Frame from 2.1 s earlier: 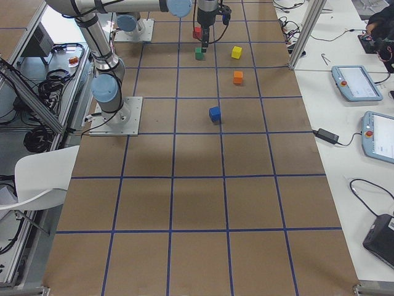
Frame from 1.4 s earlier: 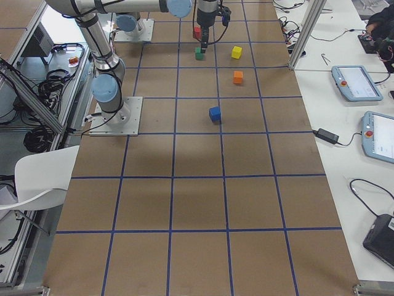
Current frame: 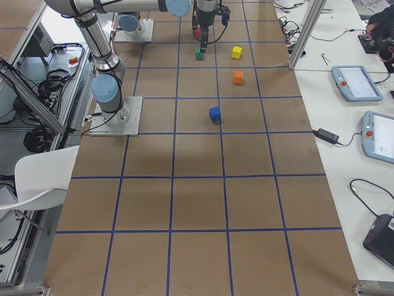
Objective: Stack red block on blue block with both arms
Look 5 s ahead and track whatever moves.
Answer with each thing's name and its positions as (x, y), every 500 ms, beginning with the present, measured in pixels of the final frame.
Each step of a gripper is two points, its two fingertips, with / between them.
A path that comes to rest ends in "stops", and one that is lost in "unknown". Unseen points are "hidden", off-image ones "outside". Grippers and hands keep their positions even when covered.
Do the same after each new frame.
red block: (197, 33) (197, 33) (201, 34) (207, 36) (213, 39) (217, 51) (219, 61) stops
robot's left gripper: (198, 19)/(193, 27) (197, 23)/(193, 30) (197, 26)/(195, 32) (204, 26)/(204, 31) (213, 37)/(213, 42) (218, 53)/(217, 58) (217, 57)/(217, 63) (224, 41)/(223, 50) (233, 3)/(233, 12) outside outside
robot's right gripper: (202, 40)/(203, 52) (203, 40)/(203, 52) (203, 40)/(203, 52) (203, 40)/(203, 53) (203, 40)/(203, 53) (203, 40)/(203, 52) (203, 41)/(203, 54) (203, 42)/(203, 55) (204, 46)/(204, 59) (216, 49)/(215, 61) (221, 49)/(221, 60)

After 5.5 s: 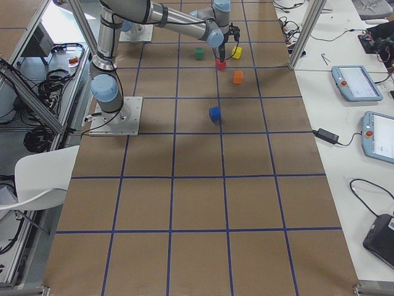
red block: (220, 63) (220, 63) (220, 63) (220, 63) (220, 67) (218, 76) (216, 86) (214, 97) (213, 108) stops
robot's right gripper: (220, 52)/(222, 62) (219, 56)/(221, 66) (217, 57)/(221, 67) (217, 59)/(221, 67) (219, 58)/(221, 64) (221, 64)/(222, 71) (213, 84)/(216, 91) (210, 100)/(214, 107) (210, 104)/(214, 111) stops

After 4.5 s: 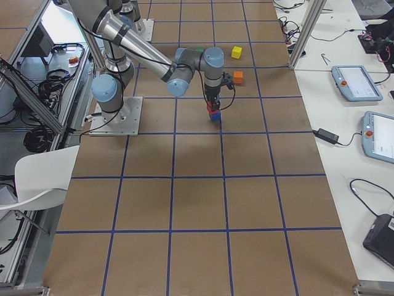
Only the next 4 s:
robot's right gripper: (210, 104)/(214, 111) (211, 105)/(215, 112) (211, 104)/(216, 113) (210, 99)/(216, 112) (204, 77)/(209, 91) (203, 62)/(204, 76) (205, 53)/(205, 67) (206, 50)/(204, 63) (207, 49)/(205, 62)

